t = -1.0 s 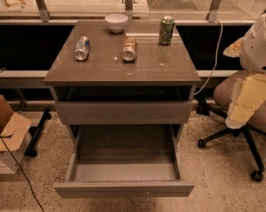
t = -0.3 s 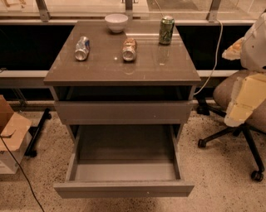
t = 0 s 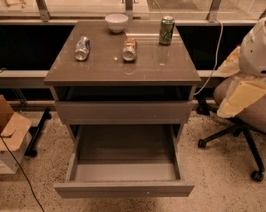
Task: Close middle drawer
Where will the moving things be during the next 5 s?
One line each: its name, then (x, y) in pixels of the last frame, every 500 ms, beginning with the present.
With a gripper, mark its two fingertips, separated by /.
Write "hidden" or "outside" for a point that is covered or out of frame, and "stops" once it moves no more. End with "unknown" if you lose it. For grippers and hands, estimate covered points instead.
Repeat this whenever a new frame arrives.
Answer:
robot gripper: (221, 115)/(217, 73) (211, 113)/(209, 97) (205, 125)/(202, 120) (199, 138)/(197, 133) (194, 150)/(192, 145) (189, 160)/(187, 155) (187, 166)/(185, 161) (182, 175)/(180, 171) (177, 185)/(175, 181) (174, 193)/(172, 189) (173, 197)/(171, 193)

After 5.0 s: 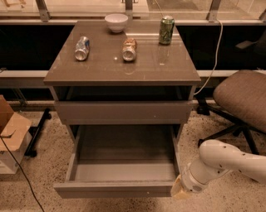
gray middle drawer: (125, 160) (125, 155) (125, 151) (125, 147) (125, 146) (125, 145) (125, 141) (125, 138) (125, 137) (125, 136) (125, 134)
robot gripper: (173, 197)/(171, 193) (170, 195)/(168, 190) (167, 192)/(165, 188) (165, 191)/(163, 187) (163, 185)/(161, 181) (160, 176)/(159, 172) (159, 168)/(158, 164) (159, 160)/(158, 157) (159, 156)/(158, 152) (157, 154)/(156, 151) (155, 152)/(154, 149)

